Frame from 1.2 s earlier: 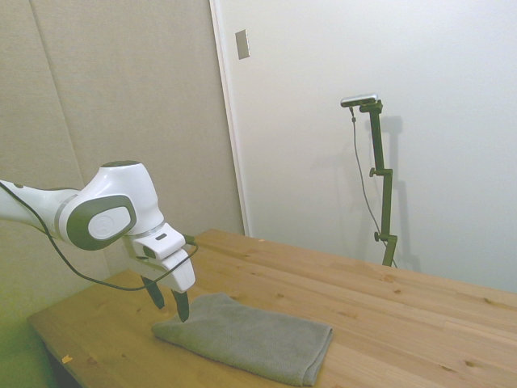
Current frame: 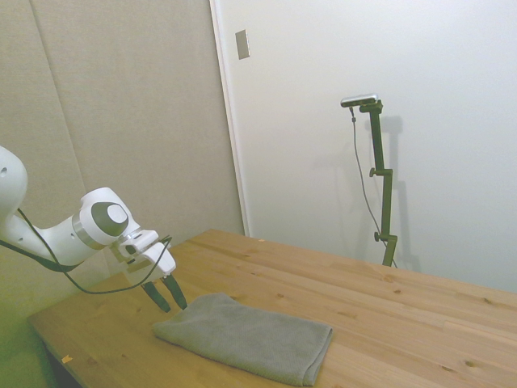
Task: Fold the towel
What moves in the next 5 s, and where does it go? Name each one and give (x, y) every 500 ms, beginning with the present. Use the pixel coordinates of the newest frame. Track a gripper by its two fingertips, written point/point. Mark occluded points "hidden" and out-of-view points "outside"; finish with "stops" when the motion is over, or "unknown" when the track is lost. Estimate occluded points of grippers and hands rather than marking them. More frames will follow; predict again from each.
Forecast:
gray towel: (249, 337) (249, 337) (249, 337) (249, 337) (250, 337) (251, 336) (252, 332) (253, 326) (252, 319) (249, 316) (254, 318)
gripper: (185, 305)/(171, 308) (185, 309)/(172, 313) (198, 314)/(185, 316) (200, 315)/(187, 317) (199, 316)/(189, 317) (197, 314)/(193, 315) (203, 296)/(202, 296) (217, 279)/(217, 279) (218, 267)/(218, 267) (215, 262)/(215, 262) (225, 266)/(225, 266)

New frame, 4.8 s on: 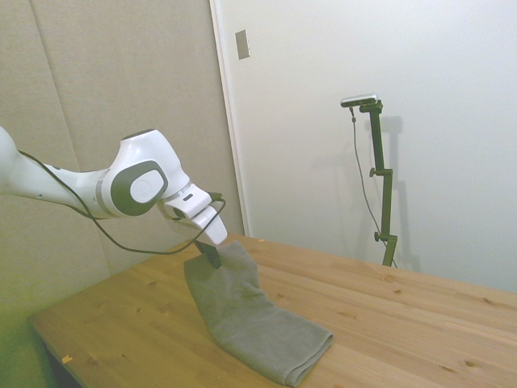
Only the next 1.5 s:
gray towel: (250, 317) (258, 319) (263, 321) (267, 325)
gripper: (219, 264)/(219, 264) (236, 269)/(236, 269) (248, 277)/(248, 277) (254, 288)/(254, 288)

